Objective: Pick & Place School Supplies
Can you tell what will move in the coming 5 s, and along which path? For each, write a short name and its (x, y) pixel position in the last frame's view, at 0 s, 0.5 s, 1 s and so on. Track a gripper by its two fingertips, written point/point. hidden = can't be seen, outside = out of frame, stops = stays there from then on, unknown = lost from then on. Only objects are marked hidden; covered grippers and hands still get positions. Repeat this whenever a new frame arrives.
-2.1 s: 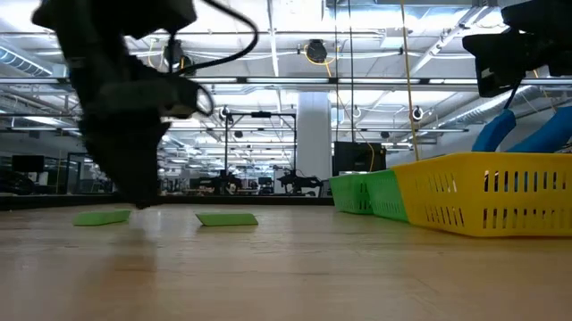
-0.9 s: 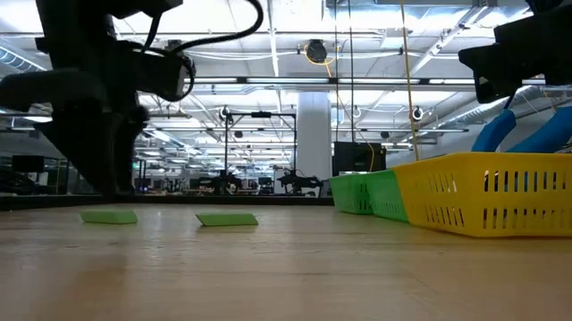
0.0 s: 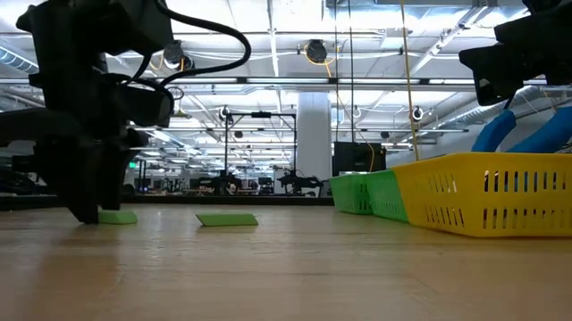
green eraser: (108, 217) (148, 201) (244, 139) (299, 84) (288, 96) (280, 104) (284, 102) (290, 96) (292, 96) stops
robot's left gripper: (113, 222)/(91, 232) (131, 221)/(124, 224) (255, 135)/(254, 138) (302, 83)/(303, 86) (280, 100)/(281, 107) (280, 102)/(280, 109) (284, 95)/(284, 102) (289, 94)/(289, 101) (289, 95)/(290, 102) (289, 97)/(290, 104) (289, 94)/(291, 98)
robot's right gripper: (482, 66)/(454, 84) (482, 66)/(454, 83) (481, 66)/(454, 83) (447, 78)/(432, 93) (357, 95)/(359, 108) (300, 109)/(307, 128) (291, 100)/(299, 122) (292, 100)/(299, 122) (290, 114)/(295, 126) (291, 113)/(292, 118) (292, 115)/(292, 117)

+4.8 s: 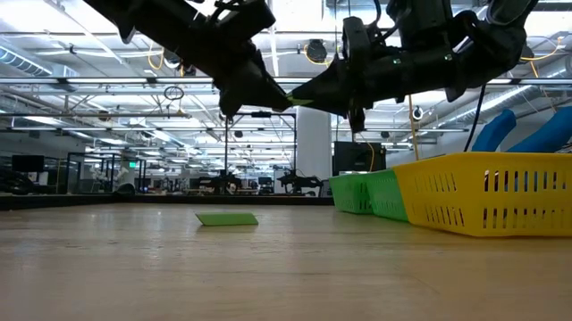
green eraser: (293, 96) (297, 91) (314, 105) (390, 123) hidden hidden hidden hidden hidden hidden hidden
green eraser: (227, 219) (227, 219) (227, 219) (227, 219) (227, 219) (227, 219) (227, 219) (227, 219) (227, 219) (273, 157) (322, 91)
robot's left gripper: (289, 97)/(291, 102) (289, 86)/(292, 94) (284, 68)/(297, 76) (279, 99)/(292, 99) (287, 109)/(300, 101) (266, 143)/(275, 133) (221, 202)/(227, 201) (211, 229)/(214, 241) (211, 233)/(211, 237) (272, 143)/(269, 154) (321, 85)/(320, 95)
robot's right gripper: (291, 114)/(292, 117) (292, 112)/(292, 115) (310, 120)/(310, 123) (403, 135)/(401, 136) (422, 156)/(419, 158) (424, 148)/(415, 154) (432, 97)/(414, 109) (432, 97)/(414, 109) (432, 97)/(414, 109) (406, 127)/(403, 134) (357, 94)/(357, 113)

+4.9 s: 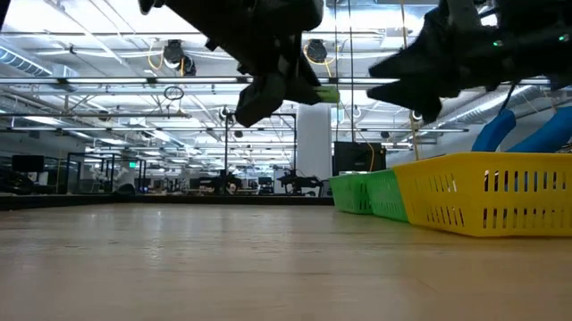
green eraser: (319, 95) (335, 78) (336, 78) (343, 76) (376, 81) (432, 132) (432, 129) hidden hidden hidden hidden
robot's left gripper: (317, 90)/(317, 100) (332, 72)/(332, 82) (332, 72)/(332, 82) (328, 68)/(336, 78) (280, 34)/(289, 26) (217, 53)/(221, 35) (207, 68)/(211, 50) (207, 68)/(211, 51) (203, 66)/(204, 51) (183, 75)/(179, 56) (170, 93)/(162, 74)
robot's right gripper: (365, 99)/(366, 115) (331, 87)/(330, 109) (317, 90)/(317, 103) (318, 95)/(318, 98) (364, 90)/(363, 92) (421, 148)/(418, 149) (424, 154)/(421, 155) (423, 161)/(416, 165) (440, 126)/(423, 140) (453, 109)/(434, 123) (468, 96)/(448, 109)

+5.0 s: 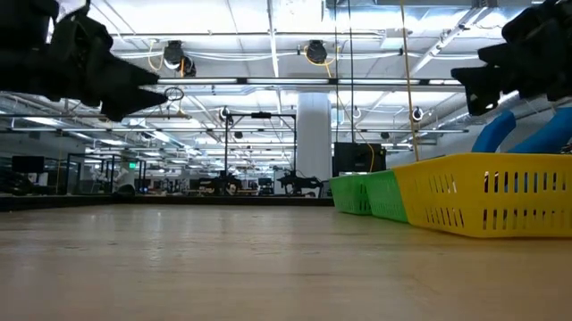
robot's left gripper: (169, 94)/(161, 75) (152, 107)/(138, 90) (147, 92)/(127, 71) stops
robot's right gripper: (469, 97)/(449, 110) (472, 103)/(451, 112) (452, 105)/(438, 113) (449, 81)/(435, 91) stops

